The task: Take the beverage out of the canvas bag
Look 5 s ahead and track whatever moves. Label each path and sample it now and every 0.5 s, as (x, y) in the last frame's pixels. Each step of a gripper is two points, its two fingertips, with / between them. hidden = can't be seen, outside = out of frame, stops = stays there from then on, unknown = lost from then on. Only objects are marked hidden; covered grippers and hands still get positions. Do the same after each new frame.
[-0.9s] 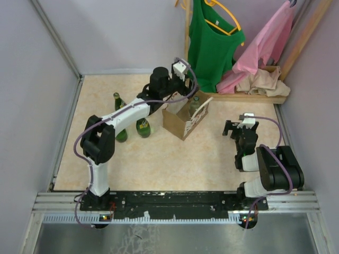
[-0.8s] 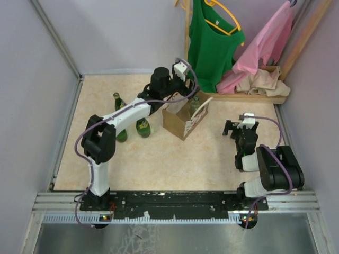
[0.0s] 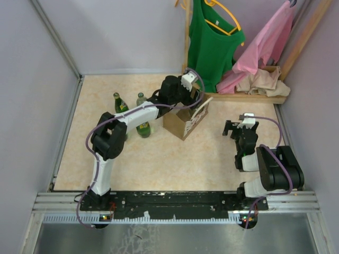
clear glass bottle: (194, 108) hidden hidden hidden (185, 98) (182, 106) (181, 117) (181, 123) (179, 126) (162, 135) (144, 133)
brown canvas bag: (185, 115) (185, 115) (185, 115) (185, 115) (185, 115) (187, 114) (189, 113) (192, 111) stops
robot's left gripper: (191, 91)/(202, 100) (197, 95)/(200, 98) (197, 92)/(201, 95) (197, 82)/(202, 85) (191, 74)/(195, 78) (176, 100)/(181, 105) (175, 108)/(180, 112) (189, 112)/(193, 116) (186, 110)/(190, 115) (165, 120)/(170, 123) (139, 117)/(145, 119)

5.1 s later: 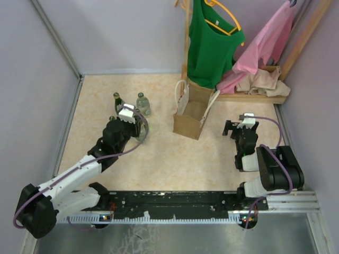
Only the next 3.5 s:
clear glass bottle: (141, 132) (147, 143) (150, 145) (152, 142) (155, 137) stops
robot's left gripper: (137, 118)/(142, 119) (144, 126)/(149, 128) (147, 128)/(152, 130) (152, 123)/(157, 125) (154, 122)/(159, 124) (150, 118)/(165, 126) (137, 95)/(156, 101) (75, 94)/(96, 88)

